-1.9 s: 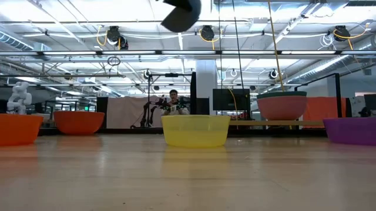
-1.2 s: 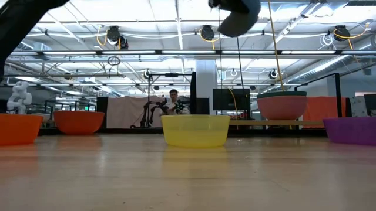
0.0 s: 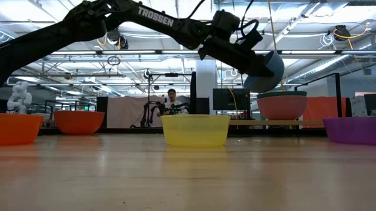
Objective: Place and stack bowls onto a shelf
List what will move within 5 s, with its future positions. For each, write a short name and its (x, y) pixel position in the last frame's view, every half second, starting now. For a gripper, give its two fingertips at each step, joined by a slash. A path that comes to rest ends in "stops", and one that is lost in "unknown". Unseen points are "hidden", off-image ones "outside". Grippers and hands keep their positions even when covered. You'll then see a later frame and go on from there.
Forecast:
blue bowl: (265, 73) (265, 72) (264, 74) (263, 80) (264, 81) (263, 85) (261, 85) (260, 80) (263, 69) (267, 65) (267, 72)
green bowl: (281, 102) (281, 102) (280, 102) (275, 100) (274, 98) (273, 98) (274, 99) (278, 101) stops
robot's left gripper: (273, 73)/(273, 74) (272, 74)/(272, 74) (272, 75)/(272, 75) (270, 82)/(270, 82) (272, 83)/(272, 83) (272, 80)/(272, 80) (275, 76)/(275, 77) (275, 71)/(276, 71) (278, 59)/(279, 59) (279, 54)/(280, 55) (277, 63)/(278, 63)
robot's right gripper: outside (277, 2)/(276, 4) (269, 37)/(268, 34) (281, 64)/(276, 60) (279, 74)/(274, 71) (279, 75)/(279, 75) (284, 78)/(284, 78) (281, 70)/(281, 70) (282, 58)/(281, 57) (284, 48)/(283, 46) (284, 43)/(283, 40)

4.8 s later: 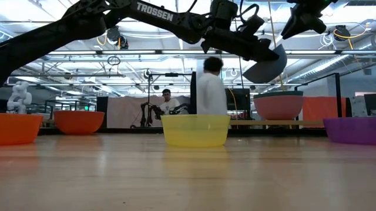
blue bowl: (266, 66) (268, 81) (268, 84) (268, 81) (268, 81) (268, 83) (269, 81) (273, 79) (272, 84) (270, 87) (270, 87)
green bowl: (278, 102) (273, 100) stops
pink bowl: (278, 108) (274, 106) (272, 106) stops
robot's left gripper: (278, 55)/(279, 56) (282, 75)/(283, 75) (282, 72)/(283, 72) (281, 68)/(283, 68) (281, 69)/(282, 69) (281, 69)/(282, 69) (281, 66)/(283, 66) (275, 45)/(276, 45) (269, 43)/(270, 43) (268, 43)/(269, 43) (260, 37)/(261, 38)
robot's right gripper: (284, 46)/(283, 43) (285, 41)/(284, 38) (285, 40)/(285, 37) (285, 45)/(284, 42) (284, 63)/(282, 61) (283, 76)/(280, 74) (284, 79)/(284, 79) (285, 80)/(285, 80) (286, 82)/(286, 82) (280, 86)/(278, 85) (274, 70)/(271, 70)

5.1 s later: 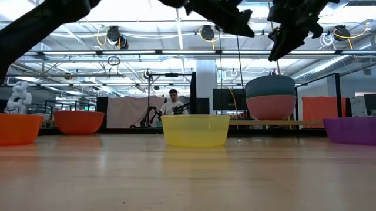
red-orange round bowl: (79, 123) (79, 123) (79, 123) (79, 123) (79, 123) (79, 123) (79, 123) (79, 123) (79, 123) (78, 120) (102, 99)
robot's left gripper: (253, 34)/(254, 34) (190, 30)/(191, 30) (146, 34)/(148, 34) (120, 73)/(123, 74) (93, 94)/(95, 95) (97, 104)/(99, 105) (92, 109)/(94, 110) (94, 111)/(96, 112) (95, 111)/(96, 112) (90, 118)/(92, 119) (96, 116)/(96, 117)
robot's right gripper: (273, 69)/(270, 69) (270, 52)/(268, 52) (271, 40)/(269, 40) (273, 36)/(271, 35) stops

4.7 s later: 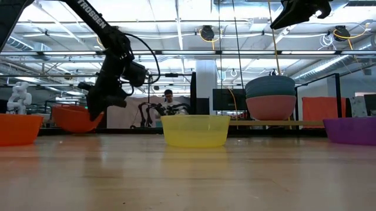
red-orange round bowl: (77, 119) (118, 86) (160, 52) (188, 35) (196, 41) (196, 44) (197, 45) (199, 45) (211, 45) (229, 44) (247, 55)
robot's left gripper: (91, 120)/(91, 121) (111, 104)/(111, 104) (158, 43)/(158, 43) (186, 17)/(186, 17) (192, 20)/(192, 19) (194, 18)/(194, 17) (194, 17)/(194, 16) (198, 22)/(197, 18) (201, 25)/(200, 17) outside outside
robot's right gripper: (274, 36)/(272, 35) (275, 37)/(273, 35) (275, 25)/(271, 25) (255, 28)/(250, 29) (235, 27)/(229, 26) (226, 38)/(220, 37) (231, 41)/(223, 41) (228, 51)/(228, 51) (229, 56)/(229, 56) (240, 49)/(240, 49) (259, 53)/(259, 53)

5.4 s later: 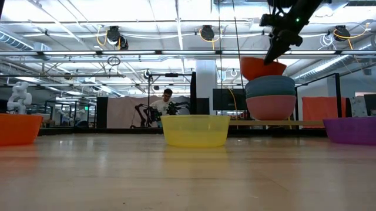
red-orange round bowl: (263, 69) (275, 87) stops
yellow translucent bowl: (196, 131) (196, 131) (196, 131) (196, 131) (196, 131) (196, 131) (197, 130) (207, 118) (234, 76) (226, 81) (224, 90)
robot's left gripper: outside outside outside (164, 24)/(163, 20) (165, 69)/(160, 66) (184, 104)/(178, 104) (189, 132)/(183, 133) (205, 123)/(205, 123) (243, 67)/(243, 67) (231, 74)/(231, 74) (231, 100)/(231, 100)
robot's right gripper: (265, 71)/(265, 71) (278, 88)/(278, 88) (277, 85)/(277, 85) (280, 55)/(278, 54) (284, 30)/(282, 30) stops

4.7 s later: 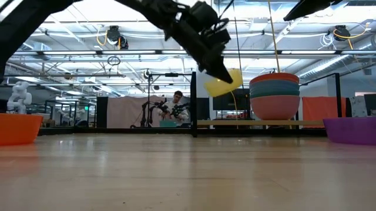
yellow translucent bowl: (224, 83) (224, 95) (224, 107) (215, 104) (218, 103) (214, 113) stops
wooden shelf with black frame: (267, 111) (263, 111) (259, 111) stops
robot's left gripper: (232, 83)/(232, 83) (229, 109)/(229, 109) (234, 106)/(235, 106) (226, 103)/(227, 104) (229, 103)/(229, 103) (226, 105)/(228, 105) (242, 60)/(244, 60) (234, 15)/(236, 13) outside outside outside
robot's right gripper: (285, 29)/(284, 29) (285, 29)/(284, 29) (285, 29)/(284, 29) (285, 29)/(284, 29) (285, 29)/(284, 29) (285, 29)/(284, 29) (289, 33)/(286, 33) (339, 47)/(331, 53) (362, 85)/(353, 92) (351, 105)/(346, 112) (336, 119)/(336, 123)

